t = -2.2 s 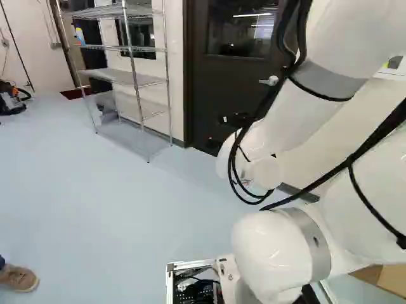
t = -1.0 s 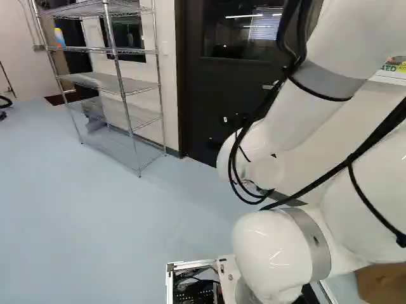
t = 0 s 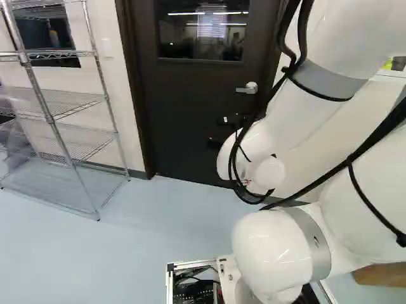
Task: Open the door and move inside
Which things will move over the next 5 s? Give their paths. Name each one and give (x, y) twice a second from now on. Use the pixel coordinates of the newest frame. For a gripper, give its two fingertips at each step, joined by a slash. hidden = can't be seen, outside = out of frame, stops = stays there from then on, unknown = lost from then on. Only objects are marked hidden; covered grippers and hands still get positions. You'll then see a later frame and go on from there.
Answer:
dark door with window: (204, 86) (179, 88) (159, 92) (157, 93) stops
robot's right gripper: (210, 138)/(238, 136) (210, 138)/(238, 136) (210, 138)/(238, 136) (210, 138)/(238, 136) (209, 136)/(236, 135) (208, 127)/(234, 126) (207, 117)/(234, 117) (207, 108)/(233, 108) (205, 99)/(231, 99) (203, 90)/(229, 90) (200, 84)/(226, 84)

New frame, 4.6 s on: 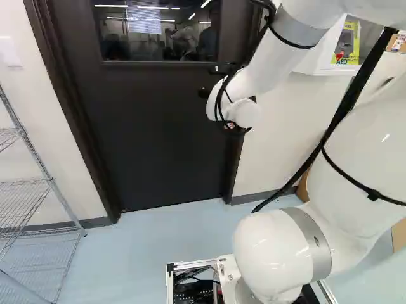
robot's right gripper: (203, 88)/(228, 88) (200, 84)/(225, 84) (197, 85)/(221, 85) (195, 91)/(218, 91) (195, 98)/(217, 97) (198, 104)/(221, 103) (199, 109)/(220, 109) (199, 109)/(220, 109) (198, 106)/(218, 106) (196, 104)/(215, 104) (195, 101)/(214, 102)

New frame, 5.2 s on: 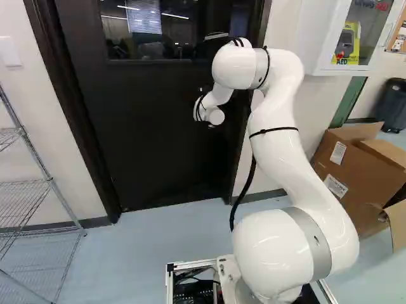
robot's right gripper: (195, 101)/(214, 102) (196, 103)/(215, 103) (197, 105)/(217, 106) (198, 108)/(219, 108) (195, 110)/(216, 110) (189, 111)/(210, 109) (184, 110)/(205, 108) (178, 108)/(199, 106) (174, 106)/(193, 104) (170, 104)/(189, 102) (168, 102)/(186, 100)

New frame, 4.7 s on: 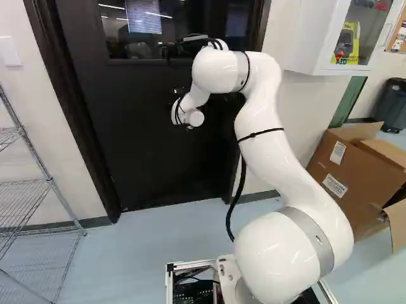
dark door with window: (149, 89) (146, 88) (145, 88) (145, 88) (144, 87) (144, 87) (144, 87) (144, 87) (144, 87) (144, 87) (139, 89)
robot's right gripper: (169, 103)/(188, 101) (167, 102)/(185, 100) (168, 103)/(187, 101) (173, 105)/(192, 104) (179, 106)/(199, 107) (185, 109)/(206, 110) (191, 112)/(212, 114) (194, 115)/(217, 118) (197, 121)/(220, 123) (200, 124)/(224, 125) (200, 124)/(224, 125)

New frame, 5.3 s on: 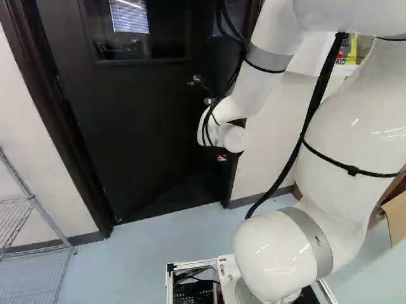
dark door with window: (131, 91) (111, 98) (108, 106) (104, 113) (102, 119) stops
robot's right gripper: (200, 124)/(224, 125) (200, 124)/(224, 125) (200, 124)/(224, 125) (200, 124)/(224, 125) (200, 124)/(224, 125) (200, 124)/(224, 125) (199, 123)/(224, 125) (197, 122)/(221, 123) (193, 121)/(217, 122) (188, 120)/(211, 122) (182, 120)/(206, 123)

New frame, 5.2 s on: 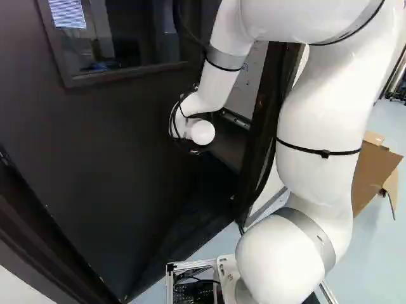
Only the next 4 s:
dark door with window: (105, 119) (103, 119) (99, 118) (94, 117) (89, 117) (83, 116) (78, 116) (72, 117) (66, 118)
robot's right gripper: (180, 120)/(204, 124) (173, 121)/(197, 124) (162, 121)/(187, 124) (152, 122)/(177, 124) (140, 123)/(166, 123) (128, 124)/(155, 123) (116, 125)/(143, 123) (103, 126)/(132, 123) (89, 129)/(119, 124)

